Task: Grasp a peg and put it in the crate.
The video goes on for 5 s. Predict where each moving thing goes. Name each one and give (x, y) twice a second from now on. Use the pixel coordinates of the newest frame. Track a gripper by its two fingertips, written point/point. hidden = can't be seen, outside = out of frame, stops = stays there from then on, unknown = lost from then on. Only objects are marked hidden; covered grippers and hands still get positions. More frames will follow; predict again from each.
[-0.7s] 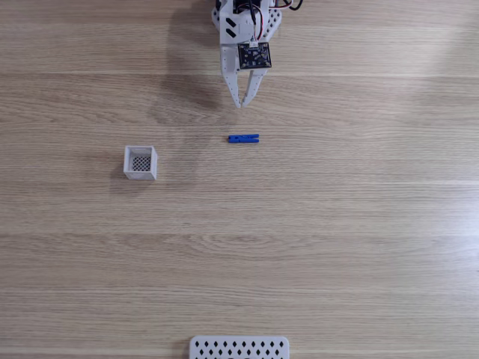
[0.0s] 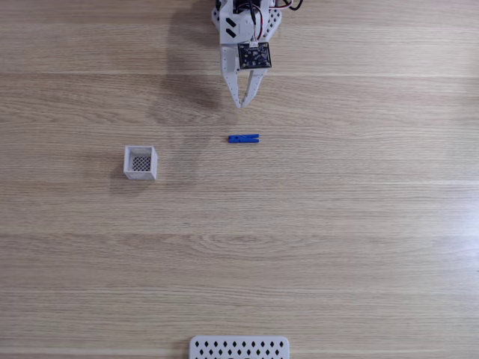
blue clothes peg: (243, 138) (243, 138) (243, 138) hidden hidden (243, 138) (243, 136) hidden (218, 149) (176, 153) (123, 159)
gripper: (240, 106)/(240, 106) (240, 106)/(240, 106) (243, 87)/(243, 87) (266, 112)/(266, 112) (236, 136)/(236, 136) (239, 131)/(237, 150) (246, 118)/(246, 136) (246, 129)/(246, 132) (231, 142)/(234, 145) (125, 156)/(129, 158) (122, 160)/(126, 162)

